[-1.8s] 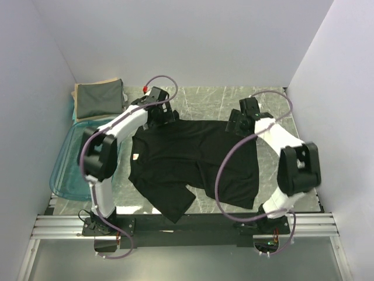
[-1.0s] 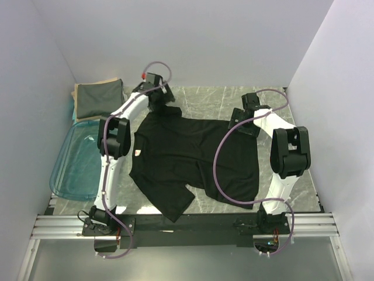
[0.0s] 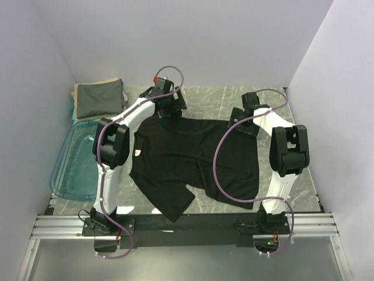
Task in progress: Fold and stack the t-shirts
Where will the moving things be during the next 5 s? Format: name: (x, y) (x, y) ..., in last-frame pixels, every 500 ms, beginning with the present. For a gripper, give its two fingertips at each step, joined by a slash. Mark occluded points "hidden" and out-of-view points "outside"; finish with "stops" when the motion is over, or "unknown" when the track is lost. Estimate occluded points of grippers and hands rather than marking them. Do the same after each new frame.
black t-shirt: (192, 159) (192, 158) (192, 158) (192, 158) (193, 156) (195, 149) stops
robot's left gripper: (170, 115)/(186, 108) (169, 109)/(184, 103) (157, 105)/(171, 97) (152, 135)/(169, 130) (149, 138)/(166, 132) (153, 127)/(169, 122) (158, 123)/(175, 119) (155, 170)/(175, 166) (146, 206)/(164, 200) (155, 203)/(155, 203) (155, 202)/(155, 202)
robot's right gripper: (231, 131)/(247, 136) (230, 132)/(247, 137) (231, 130)/(247, 135) (233, 132)/(249, 137) (236, 134)/(253, 138) (241, 123)/(257, 126) (245, 113)/(262, 117) (250, 132)/(266, 143) (255, 137)/(268, 151) (255, 144)/(267, 158) (250, 167)/(260, 183)

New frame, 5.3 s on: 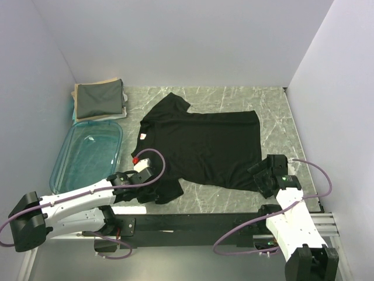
black t-shirt: (195, 149) (195, 149) (195, 148) (196, 148) (196, 150) (196, 151) (197, 149) (198, 143) (196, 140) (196, 138) (196, 137)
robot's left gripper: (156, 198)/(156, 198) (156, 196)/(156, 196) (156, 195)/(156, 195) (156, 194)/(156, 194) (154, 197)/(154, 197) (152, 200)/(152, 200) (158, 174)/(158, 174) (156, 149)/(156, 149) (156, 140)/(156, 140) (157, 128)/(157, 128) (153, 121)/(164, 118)
robot's right gripper: (249, 173)/(259, 189) (251, 179)/(261, 194) (253, 188)/(255, 190) (253, 187)/(253, 187) (256, 188)/(256, 188) (257, 190)/(257, 190) (259, 182)/(259, 182) (256, 165)/(256, 165) (255, 151)/(255, 151) (254, 147)/(254, 147) (249, 137)/(259, 143)

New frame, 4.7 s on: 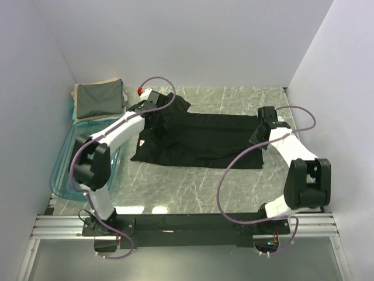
black t-shirt: (196, 137) (196, 137) (196, 137) (193, 145) (191, 152) stops
robot's left gripper: (158, 123)/(158, 123) (147, 125)/(165, 119) (146, 148)/(163, 141) (141, 159)/(157, 150) (139, 169)/(155, 158) (150, 166)/(167, 159) (157, 158)/(174, 151) (162, 146)/(179, 141) (141, 166)/(160, 160) (133, 171)/(151, 163) (139, 163)/(156, 154)
robot's right gripper: (254, 146)/(254, 146) (247, 134)/(260, 142) (238, 146)/(250, 153) (238, 154)/(250, 161) (242, 162)/(255, 170) (240, 158)/(253, 166) (239, 158)/(252, 166) (239, 160)/(252, 167) (239, 160)/(252, 167) (240, 164)/(253, 171) (240, 165)/(253, 172)

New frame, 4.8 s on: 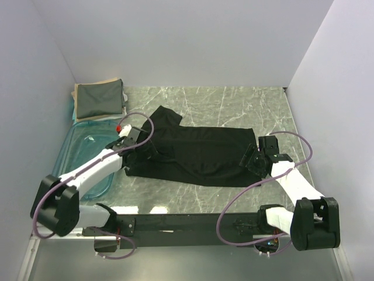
black t-shirt: (192, 152) (189, 155) (187, 157) stops
robot's left gripper: (136, 163)/(154, 154) (136, 171)/(153, 162) (133, 175)/(149, 164) (144, 161)/(157, 154) (148, 161)/(158, 156) (156, 151)/(156, 151) (159, 145)/(159, 145) (149, 148)/(166, 142) (141, 153)/(159, 145) (137, 174)/(154, 165) (136, 175)/(152, 165)
robot's right gripper: (240, 165)/(253, 173) (241, 170)/(255, 177) (244, 169)/(256, 178) (242, 169)/(255, 177) (242, 170)/(255, 178) (242, 170)/(255, 178) (242, 171)/(255, 178) (242, 169)/(255, 177) (237, 156)/(250, 163) (246, 161)/(246, 161) (248, 160)/(249, 161)

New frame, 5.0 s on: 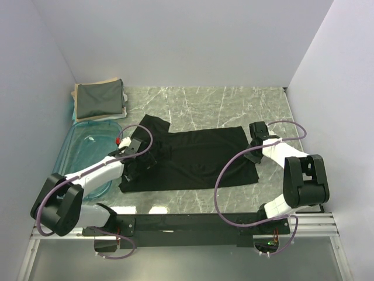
black t-shirt: (186, 158) (186, 159) (186, 159) (186, 159) (186, 159) (186, 160) (186, 160) (186, 160) (187, 161) (187, 163) (188, 167)
robot's left gripper: (136, 175)/(152, 165) (136, 165)/(154, 155) (142, 115)/(158, 106) (143, 123)/(154, 118) (145, 121)/(148, 120) (146, 122)/(146, 122) (146, 122)/(146, 122) (145, 121)/(145, 121) (144, 127)/(144, 127) (141, 141)/(141, 141) (138, 162)/(138, 162)
robot's right gripper: (248, 160)/(250, 161) (242, 147)/(251, 152) (244, 129)/(254, 135) (244, 131)/(255, 137) (241, 134)/(251, 139) (232, 116)/(242, 120) (237, 128)/(245, 131) (241, 130)/(241, 130) (241, 128)/(241, 128) (246, 135)/(246, 135) (249, 150)/(249, 150)

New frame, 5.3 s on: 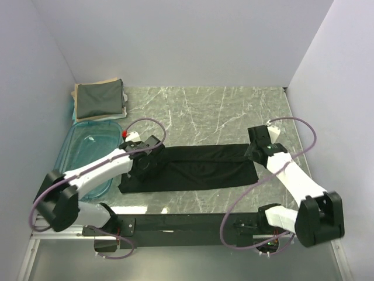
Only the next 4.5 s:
black t-shirt: (188, 168) (188, 168) (188, 168) (188, 168) (189, 167) (192, 157) (196, 147) stops
robot's left gripper: (133, 172)/(147, 166) (146, 162)/(165, 155) (162, 174)/(182, 172) (154, 174)/(174, 171) (145, 168)/(162, 161) (174, 118)/(189, 112) (195, 106)/(207, 99) (194, 100)/(207, 94) (182, 88)/(199, 84) (163, 176)/(180, 174)
robot's right gripper: (251, 154)/(258, 158) (234, 144)/(247, 150) (226, 146)/(239, 151) (225, 144)/(238, 149) (224, 153)/(237, 158) (210, 178)/(223, 181) (190, 199)/(203, 196) (193, 185)/(209, 181) (203, 172)/(222, 172) (209, 191)/(227, 189)

